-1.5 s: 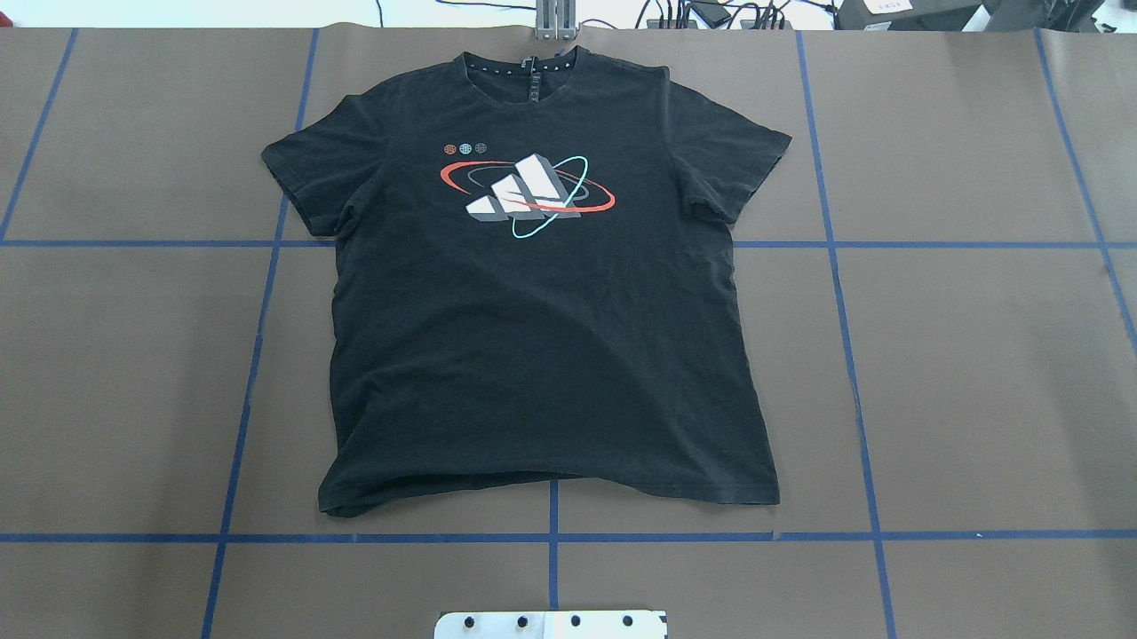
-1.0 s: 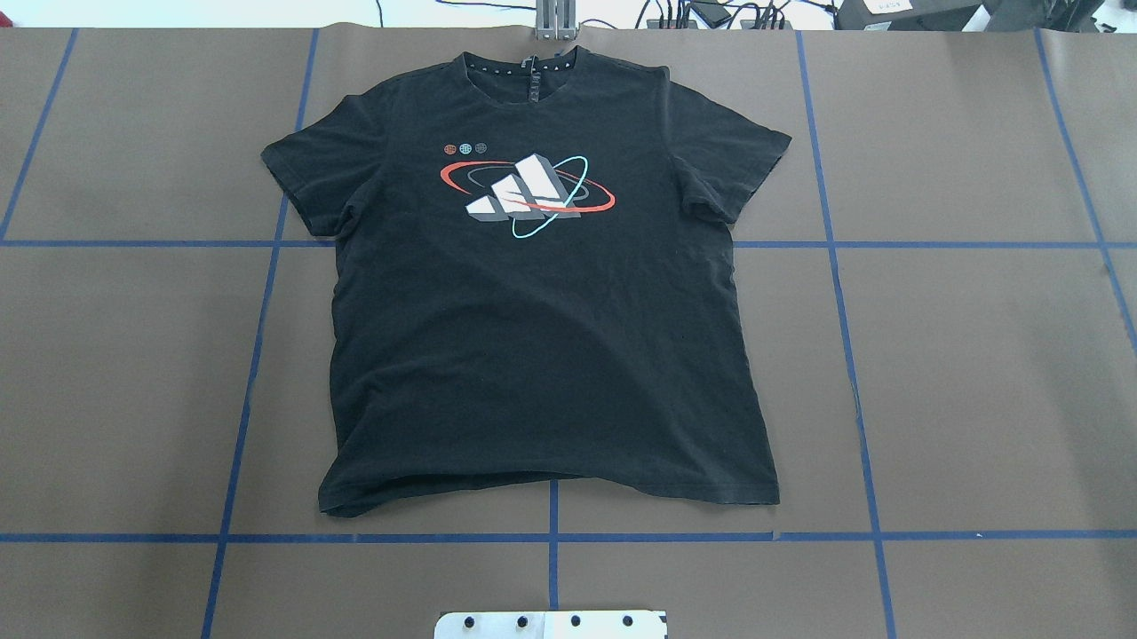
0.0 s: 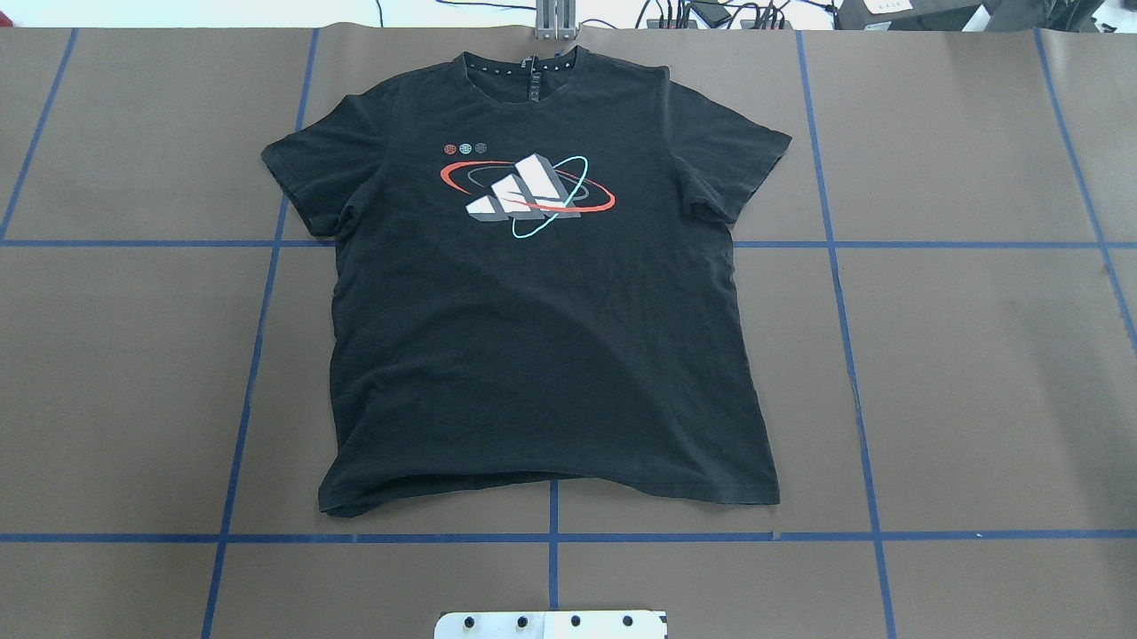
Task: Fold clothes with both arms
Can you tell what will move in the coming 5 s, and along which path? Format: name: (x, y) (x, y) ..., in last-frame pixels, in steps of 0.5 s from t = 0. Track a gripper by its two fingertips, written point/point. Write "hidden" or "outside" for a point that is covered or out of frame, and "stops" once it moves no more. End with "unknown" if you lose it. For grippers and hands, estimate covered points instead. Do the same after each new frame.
robot's left gripper: outside outside outside (9, 15)/(66, 51) (78, 29)/(133, 57) (83, 33)/(139, 61) stops
robot's right gripper: outside outside (1126, 135)/outside (981, 99)/(1042, 86) (844, 83)/(904, 83) (776, 111)/(831, 115) (767, 136)/(815, 138) (766, 142)/(799, 142) (777, 141)/(786, 141) (775, 117)/(776, 117) (725, 84)/(726, 84)

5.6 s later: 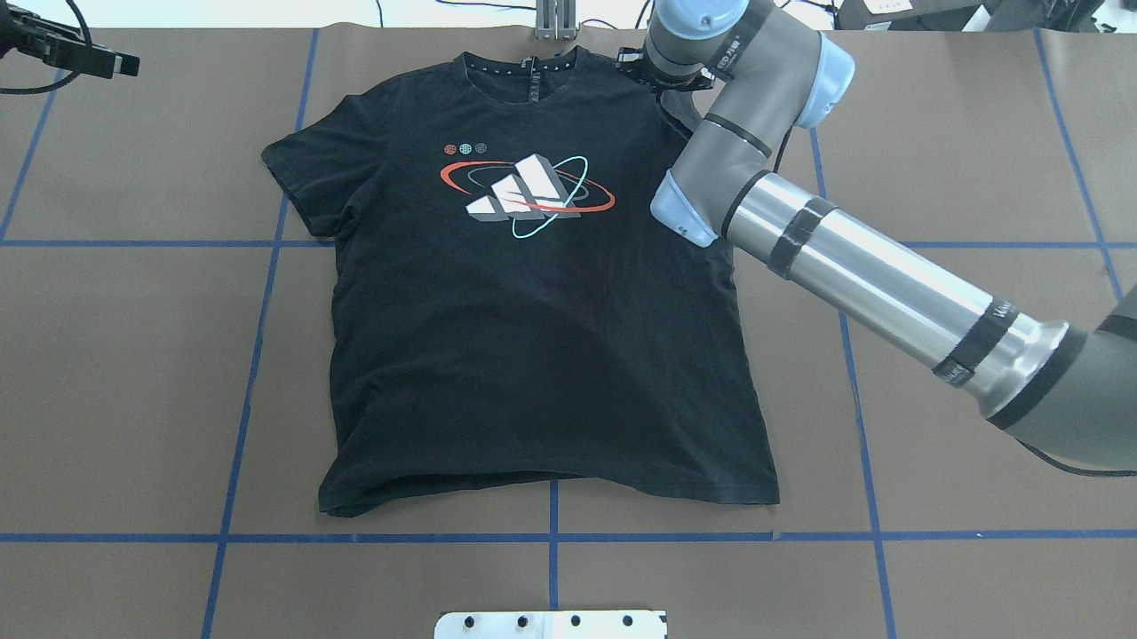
robot's left gripper: (82, 38)/(136, 66) (82, 38)/(136, 66) (82, 38)/(136, 66) (82, 38)/(136, 66) (90, 43)/(144, 71) (131, 52)/(190, 69) (192, 87)/(251, 101) (231, 126)/(286, 139) (260, 149)/(295, 154) (268, 149)/(293, 152) (284, 145)/(284, 145)
robot's right gripper: (658, 87)/(658, 88) (630, 102)/(630, 102) (618, 115)/(618, 115) (609, 117)/(620, 119) (590, 98)/(645, 109) (660, 60)/(722, 66) (814, 86)/(881, 81) (896, 116)/(962, 106) stops

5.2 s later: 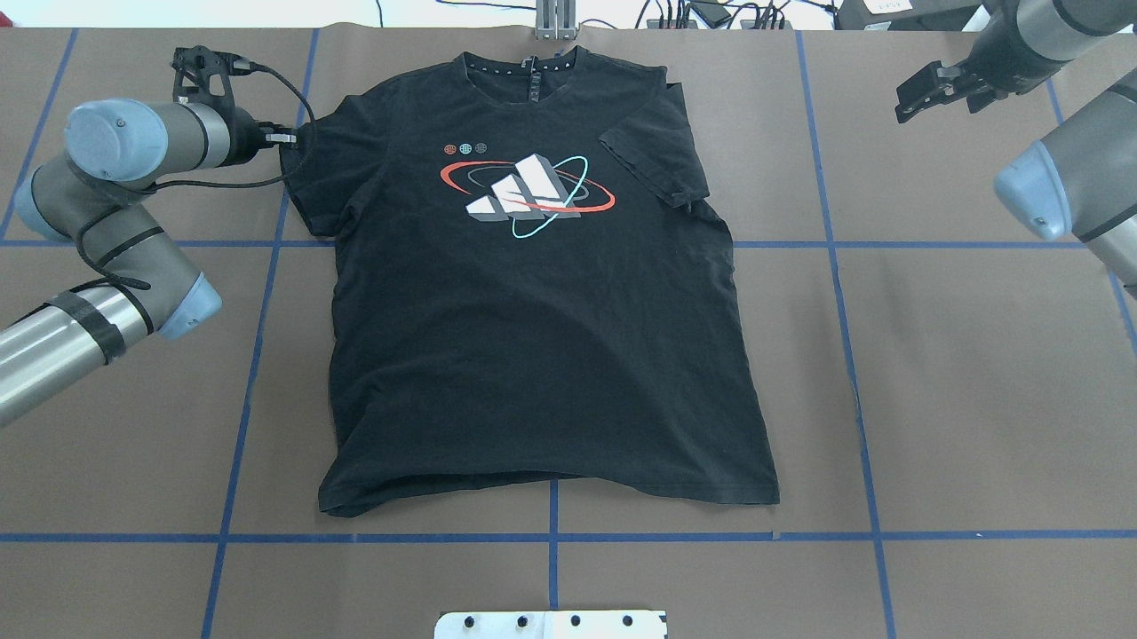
robot's left gripper: (291, 133)/(291, 133) (304, 108)/(304, 108) (374, 94)/(374, 94) (426, 112)/(426, 111) (424, 105)/(438, 105) (384, 102)/(441, 107) (353, 154)/(413, 162) (309, 264)/(366, 276) (318, 377)/(376, 387) (301, 460)/(362, 469) (304, 503)/(359, 508)
robot's right gripper: (900, 116)/(967, 106) (901, 116)/(968, 107) (902, 117)/(968, 108) (902, 118)/(969, 109) (901, 116)/(968, 108) (871, 117)/(940, 116) (827, 193)/(898, 197) (822, 307)/(894, 310) (818, 389)/(889, 392) (815, 420)/(886, 421) (807, 430)/(878, 430)

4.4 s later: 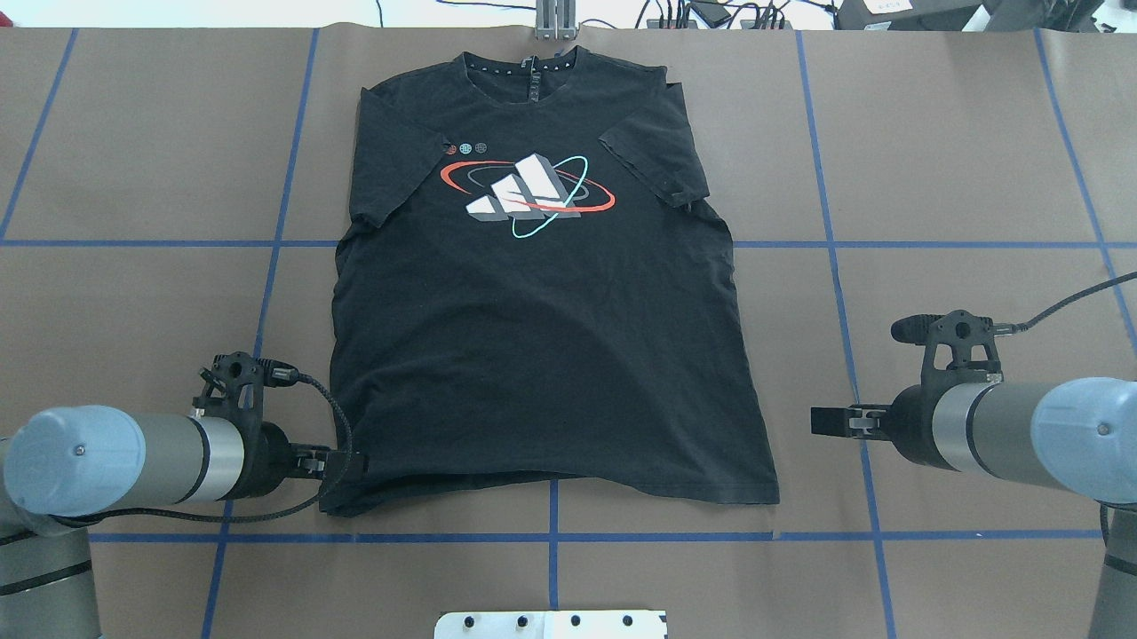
robot's left gripper: (308, 448)/(368, 457) (300, 497)/(359, 503) (323, 511)/(349, 513) (328, 510)/(344, 511) (333, 504)/(333, 504) (334, 497)/(334, 497) (337, 491)/(337, 491) stops
robot's right gripper: (817, 417)/(888, 418) (808, 429)/(879, 428) (803, 432)/(874, 431) (802, 434)/(873, 432) (794, 440)/(865, 441) (753, 453)/(822, 454) (743, 457)/(805, 462) (760, 475)/(805, 479) (757, 499)/(794, 502) (766, 506)/(781, 507) (772, 504)/(772, 504)

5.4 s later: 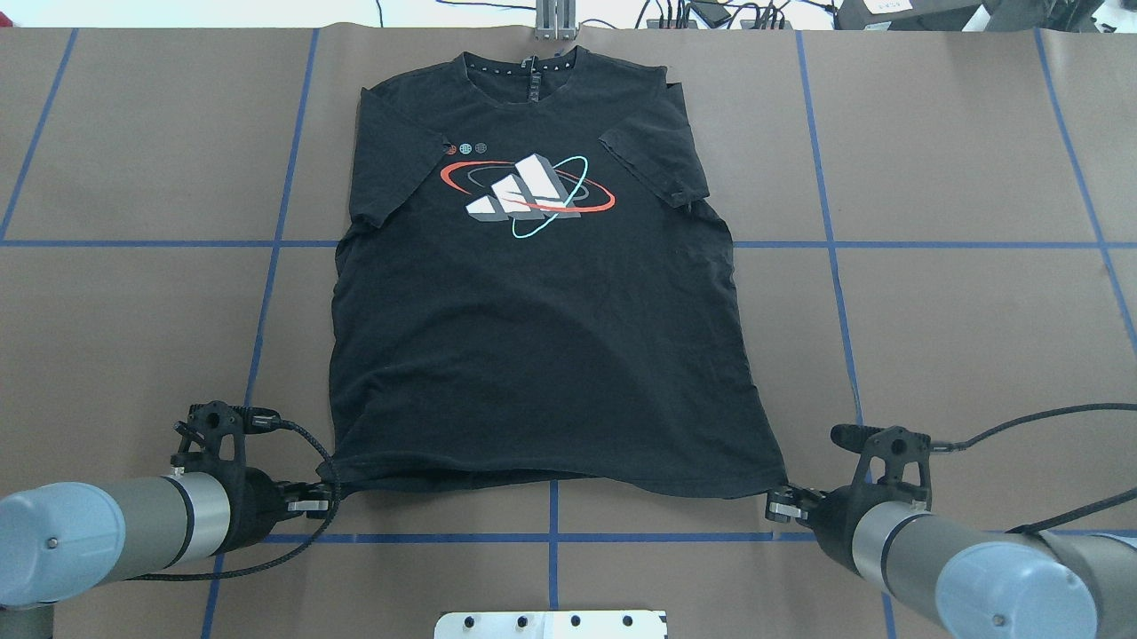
black printed T-shirt: (542, 286) (547, 294) (562, 353) (573, 389) (570, 336) (568, 289) (572, 270) (570, 264) (568, 259) stops
robot's left gripper: (332, 489)/(332, 489) (316, 506)/(316, 506) (306, 544)/(306, 544) (313, 533)/(313, 533) (337, 366)/(337, 366) (336, 233)/(337, 233) (359, 157)/(359, 157) (387, 127)/(387, 127) (382, 139)/(382, 139) (381, 154)/(381, 154) (379, 136)/(395, 140)
robot's right gripper: (781, 491)/(781, 491) (817, 482)/(818, 482) (847, 592)/(847, 592) (855, 553)/(855, 553) (838, 387)/(838, 388) (808, 261)/(809, 261) (809, 160)/(810, 160) (776, 102)/(777, 102) (767, 116)/(767, 117) (768, 135)/(768, 135) (759, 129)/(777, 131)

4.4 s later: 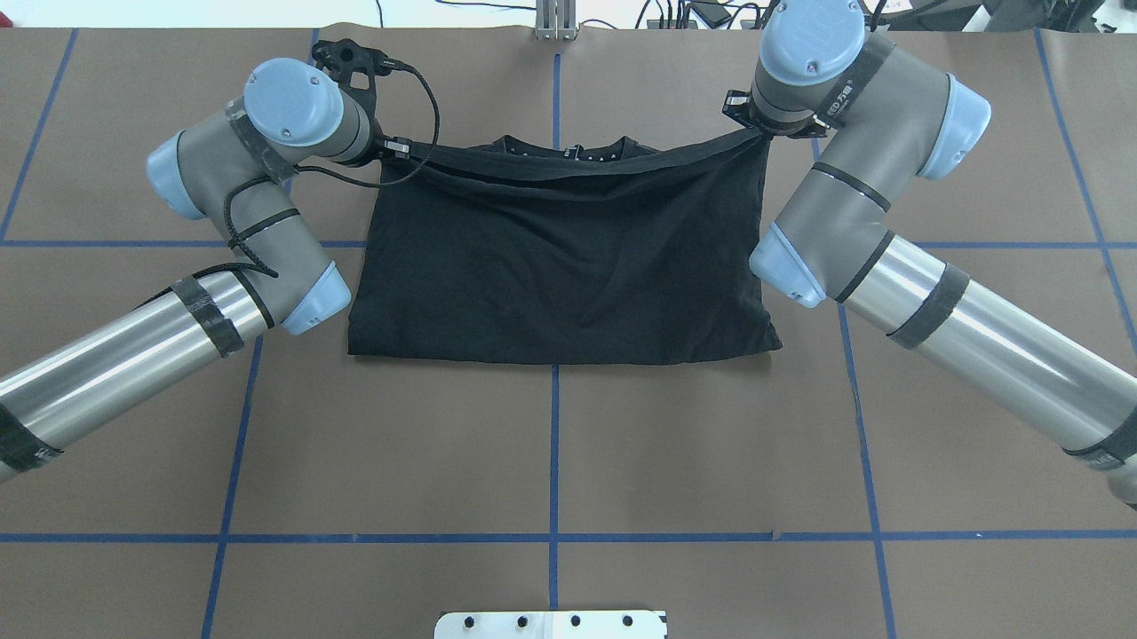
black printed T-shirt: (567, 254) (566, 255) (565, 255) (565, 256) (565, 256) (565, 256) (565, 256) (565, 256) (565, 256) (558, 255) (524, 250)
robot's left gripper: (380, 153)/(380, 153) (381, 145)/(391, 147) (362, 125)/(414, 142) (321, 184)/(378, 199) (332, 289)/(383, 297) (355, 333)/(399, 336) (338, 343)/(376, 347) (341, 348)/(376, 351) (347, 349)/(377, 353) (360, 349)/(375, 351) (358, 341)/(359, 342)
robot's right gripper: (768, 132)/(769, 132) (763, 135)/(773, 137) (744, 110)/(802, 115) (740, 106)/(807, 111) (739, 105)/(806, 109) (741, 106)/(808, 110) (748, 111)/(815, 115) stops

